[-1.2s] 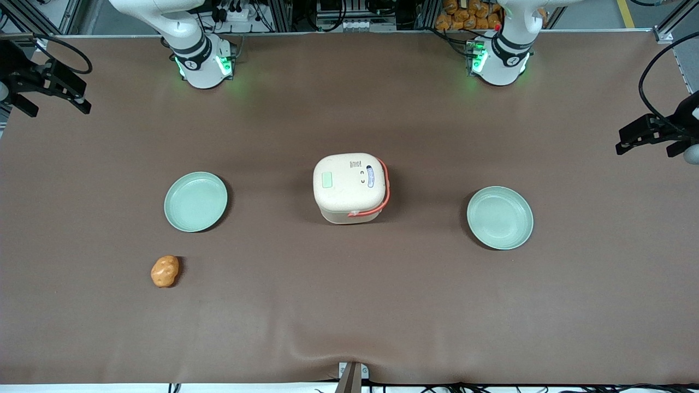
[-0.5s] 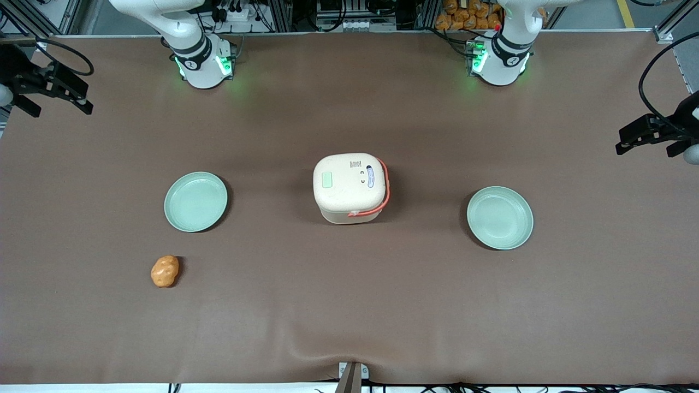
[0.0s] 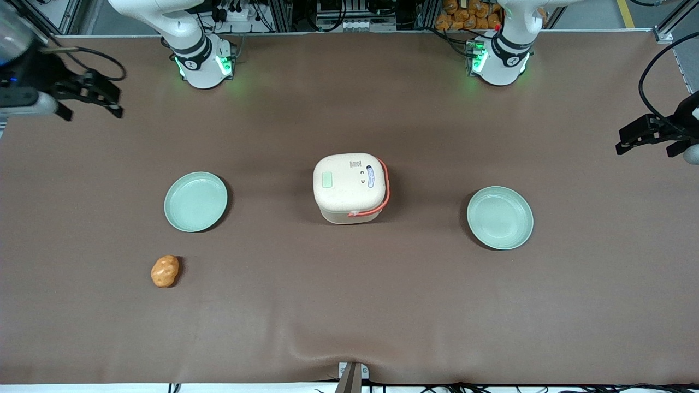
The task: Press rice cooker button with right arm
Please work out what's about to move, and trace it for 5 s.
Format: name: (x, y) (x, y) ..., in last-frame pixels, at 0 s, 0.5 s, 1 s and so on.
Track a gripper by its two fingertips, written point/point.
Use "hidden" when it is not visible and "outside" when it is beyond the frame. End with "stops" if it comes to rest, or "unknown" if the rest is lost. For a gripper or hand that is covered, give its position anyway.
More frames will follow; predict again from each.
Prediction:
white rice cooker lid: (349, 181) (349, 181) (349, 181) (349, 181) (349, 181) (349, 181) (349, 181) (349, 181) (349, 181) (349, 181) (362, 174)
gripper: (75, 118)/(121, 115) (171, 142)/(195, 142) (238, 158)/(239, 158) (275, 170)/(276, 170) (296, 182)/(296, 182) (311, 188)/(312, 188) (321, 184)/(321, 184) (324, 184)/(324, 184) (326, 185)/(326, 185) (328, 184)/(329, 184) (292, 166)/(307, 168)

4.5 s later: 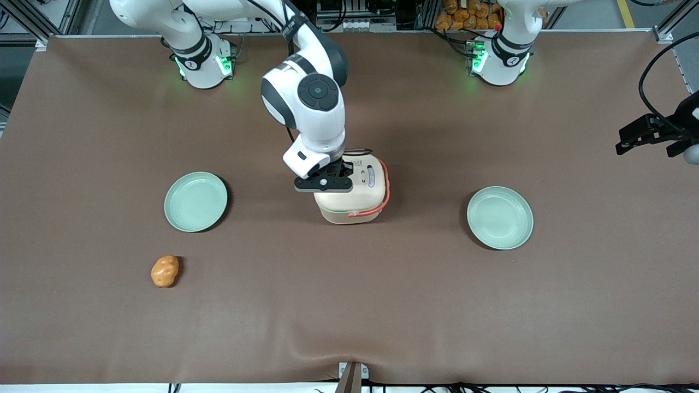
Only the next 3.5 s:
white rice cooker lid: (349, 181) (362, 174) (375, 168) (380, 165) stops
gripper: (328, 184)/(329, 184) (292, 166)/(307, 168) (214, 159)/(254, 168) (110, 149)/(154, 150) (58, 145)/(107, 145) (44, 154)/(93, 151) (51, 141)/(98, 137) (51, 127)/(98, 123)

